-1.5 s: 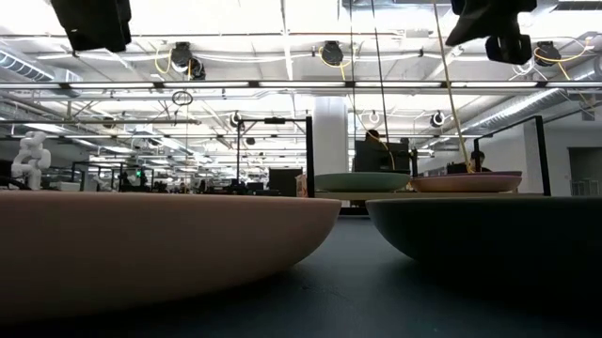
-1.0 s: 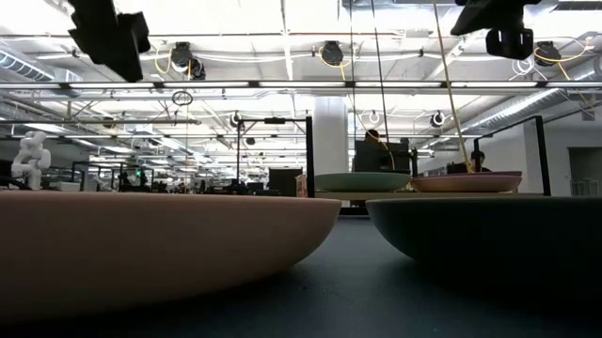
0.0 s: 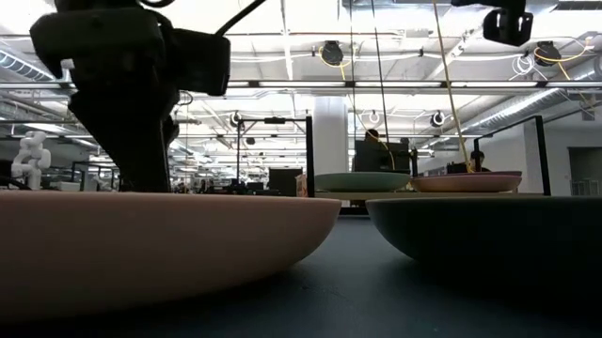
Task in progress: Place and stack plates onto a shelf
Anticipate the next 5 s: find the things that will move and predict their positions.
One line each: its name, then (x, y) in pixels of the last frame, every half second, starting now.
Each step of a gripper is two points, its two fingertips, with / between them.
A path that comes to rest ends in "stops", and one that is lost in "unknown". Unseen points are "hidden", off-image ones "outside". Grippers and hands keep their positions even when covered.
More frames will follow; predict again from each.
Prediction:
pink plate: (132, 246) (147, 191) (162, 135) (209, 96) (264, 62) (304, 40) (327, 42) (353, 60) (366, 89) (369, 113) (373, 131)
dark green plate: (513, 239) (518, 239) (524, 239) stops
robot's left gripper: (162, 211)/(157, 207) (154, 220)/(154, 220) (185, 157)/(185, 157) (214, 87)/(215, 87) (250, 55)/(250, 54) (269, 49)/(270, 49) (294, 48)/(295, 48) (324, 66)/(325, 66) (336, 85)/(336, 85) (344, 104)/(344, 104) (349, 114)/(349, 114)
robot's right gripper: (457, 4)/(457, 4) outside outside outside (440, 5)/(440, 5) (435, 10)/(435, 10) (429, 19)/(429, 19) stops

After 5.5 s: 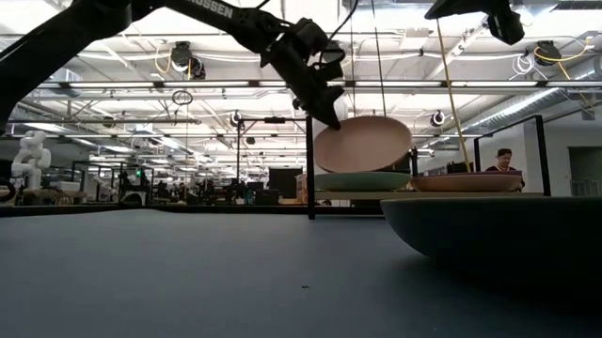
pink plate: (363, 145) (364, 145) (365, 149) (366, 156) (365, 164) (365, 170) stops
robot's left gripper: (339, 127)/(340, 127) (339, 126)/(340, 126) (342, 137)/(343, 137) (340, 136)/(345, 137) (362, 104)/(366, 98) (377, 140)/(377, 140) (367, 170)/(367, 170) (370, 165)/(370, 165) (365, 166)/(365, 166) (376, 127)/(376, 127) (355, 72)/(355, 72)
robot's right gripper: (430, 19)/(430, 19) (430, 20)/(430, 20) (430, 20)/(430, 20) (431, 22)/(431, 22) (433, 25)/(433, 25) (441, 9)/(441, 9) (440, 4)/(440, 4) (438, 1)/(438, 1) (438, 1)/(438, 1) (443, 4)/(443, 4) (476, 7)/(476, 7)

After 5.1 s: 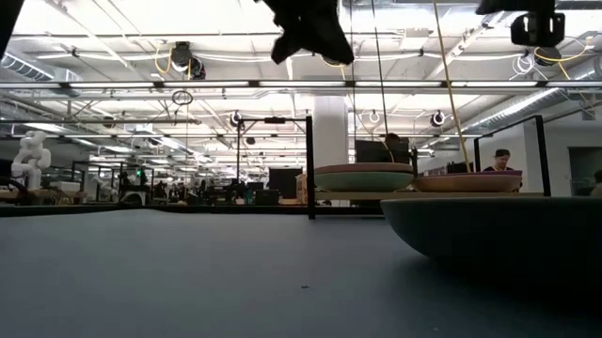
dark green plate: (525, 239) (525, 239) (525, 239) (525, 239) (524, 233) (518, 208) (513, 184) (473, 129) (428, 70) (394, 38) (399, 76)
robot's left gripper: (350, 60)/(351, 60) (325, 27)/(325, 26) (233, 56)/(233, 56) (181, 76)/(181, 76) (124, 114)/(124, 114) (134, 107)/(134, 107) (133, 109)/(133, 109) (146, 101)/(146, 100) (176, 92)/(176, 92) (193, 97)/(193, 97) (197, 100)/(197, 100)
robot's right gripper: (484, 17)/(484, 17) (529, 48)/(529, 48) (575, 51)/(575, 51) (590, 56)/(592, 71) (578, 118)/(584, 143) (574, 182)/(580, 199) (569, 209)/(570, 212) (543, 158)/(543, 158) (452, 77)/(452, 77) (440, 61)/(440, 61) (439, 78)/(439, 78)

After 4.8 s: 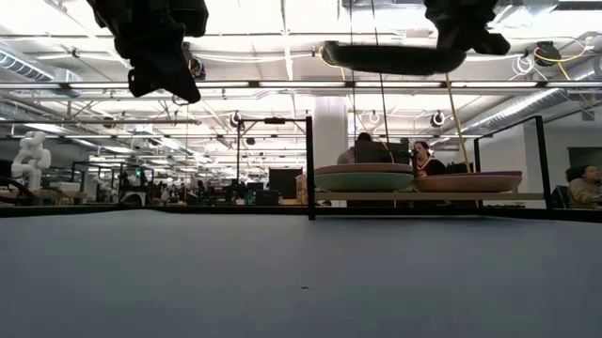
dark green plate: (393, 58) (405, 97) (421, 130) (439, 131) (450, 138) (460, 145) (464, 148) (464, 151) (466, 167) (468, 173) (468, 173)
robot's left gripper: (197, 100)/(197, 100) (196, 100)/(197, 100) (196, 100)/(197, 100) (199, 102)/(199, 102) (203, 105)/(203, 105) (203, 105)/(203, 105) (202, 105)/(202, 104) (202, 105)/(202, 104) (203, 105)/(203, 105) (190, 106)/(190, 106) (124, 121)/(121, 111)
robot's right gripper: (437, 69)/(437, 69) (440, 92)/(440, 92) (452, 112)/(452, 112) (465, 107)/(465, 107) (474, 109)/(474, 109) (471, 120)/(471, 120) (469, 124)/(470, 124) (467, 124)/(467, 124) (466, 125)/(469, 123) (451, 103)/(457, 105) (443, 61)/(449, 67)

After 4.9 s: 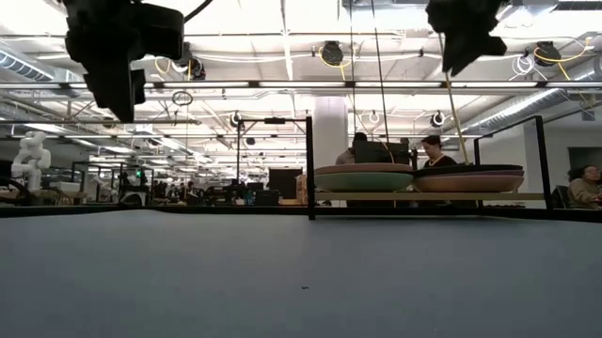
robot's left gripper: (127, 120)/(125, 111) (100, 114)/(93, 101) (55, 109)/(32, 79) (34, 108)/(3, 77) (15, 104)/outside (1, 165)/outside outside outside outside outside (97, 134)/(96, 133)
robot's right gripper: (445, 69)/(451, 74) (437, 41)/(441, 47) (423, 14)/(427, 23) (415, 22)/(418, 33) outside/(425, 4) outside outside outside outside outside outside

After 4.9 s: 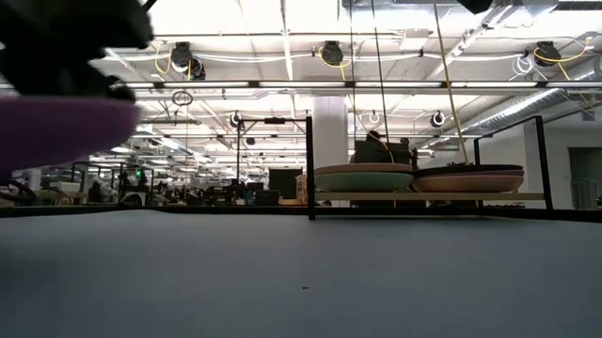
purple plate: (28, 131) (171, 100) (254, 87) (316, 80) (365, 77) (366, 99) (365, 121) (366, 135) (365, 145) (363, 159) (363, 164)
robot's left gripper: (61, 144)/(60, 144) (201, 99)/(200, 98) (256, 70)/(256, 70) (305, 70)/(306, 69) (333, 76)/(334, 76) (332, 90)/(332, 90) (333, 106)/(334, 106) (337, 119)/(338, 119) (331, 126)/(333, 126) (329, 132)/(335, 132) (333, 116)/(343, 113)

